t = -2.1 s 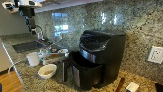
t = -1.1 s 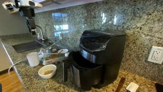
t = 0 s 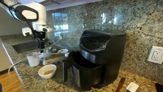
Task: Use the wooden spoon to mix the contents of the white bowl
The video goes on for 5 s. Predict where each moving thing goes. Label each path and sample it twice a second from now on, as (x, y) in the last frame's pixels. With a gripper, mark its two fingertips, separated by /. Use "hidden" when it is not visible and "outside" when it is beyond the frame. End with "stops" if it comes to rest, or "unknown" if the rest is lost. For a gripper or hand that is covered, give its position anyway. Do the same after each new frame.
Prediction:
gripper: (42, 52)/(40, 48) (47, 55)/(45, 51) (53, 54)/(51, 49) (57, 53)/(54, 49) (59, 53)/(57, 49) (60, 53)/(58, 49) (61, 53)/(59, 49) (61, 53)/(60, 49) (60, 53)/(59, 49) (59, 53)/(58, 50) (58, 51)/(56, 47)

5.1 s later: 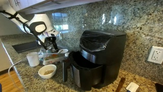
wooden spoon: (54, 56) (54, 56) (54, 56) (54, 56) (54, 56) (54, 56) (54, 55) (55, 55) (56, 55) (56, 55) (58, 54)
clear plastic bag with orange label: (48, 55) (48, 55) (48, 55) (48, 55) (48, 55) (48, 55) (48, 56) (48, 58) (47, 59) stops
gripper: (58, 51)/(56, 47) (58, 51)/(56, 47) (58, 52)/(56, 48) (60, 53)/(58, 49) (61, 55)/(59, 50) (62, 56)/(60, 51) (62, 55)/(61, 52) (62, 52)/(62, 51) (62, 52)/(62, 51) (62, 51)/(62, 51) (64, 49)/(64, 49)

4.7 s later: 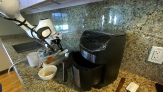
wooden spoon: (57, 55) (58, 53) (59, 52) (57, 51) (55, 49) (52, 50) (48, 51) (47, 52) (48, 53) (49, 52) (47, 49)
gripper: (63, 51)/(62, 50) (65, 49)/(65, 48) (67, 47)/(67, 46) (66, 45)/(66, 44) (63, 44)/(62, 44) (61, 43)/(60, 43) (59, 44)/(58, 44) (58, 45)/(58, 45) (58, 45)/(58, 45) (61, 44)/(61, 44) (59, 40)/(58, 40)

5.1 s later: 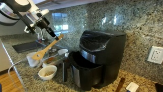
wooden spoon: (47, 49) (43, 52) (42, 54) (43, 54) (47, 53) (49, 53) (50, 55) (49, 57) (49, 58) (50, 59) (50, 59)
gripper: (58, 39)/(58, 39) (55, 43)/(55, 42) (52, 45)/(52, 45) (53, 44)/(53, 44) (55, 42)/(55, 42) (55, 42)/(56, 42) (56, 44)/(56, 43) (54, 46)/(55, 46) (54, 47)/(54, 47) stops

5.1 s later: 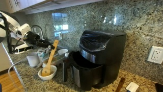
wooden spoon: (50, 60) (51, 60) (52, 60) (52, 60) (52, 60) (53, 60) (54, 60) stops
gripper: (54, 48)/(55, 48) (55, 49)/(55, 49) (56, 49)/(57, 49) (56, 49)/(57, 49) (56, 49)/(56, 49) (56, 49)/(57, 49) (57, 49)/(58, 49) (58, 49)/(58, 49) (57, 50)/(58, 50) (58, 49)/(58, 49) (59, 51)/(59, 51)

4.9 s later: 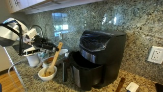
wooden spoon: (54, 61) (53, 62) (53, 61) (53, 62) (54, 62) (57, 58) (61, 52) (61, 48) (59, 47) (56, 50) (54, 55)
clear plastic bag with orange label: (47, 60) (47, 60) (47, 60) (47, 60) (47, 60) (47, 60) (47, 60) (47, 60) (46, 59) (44, 57) (40, 58)
gripper: (59, 50)/(59, 50) (59, 52)/(59, 51) (58, 52)/(59, 51) (59, 52)/(59, 52) (59, 52)/(60, 52) (62, 48)/(62, 48) (66, 41)/(66, 41) (67, 39)/(67, 39) (66, 39)/(66, 39) (61, 46)/(61, 45) (58, 51)/(58, 50)

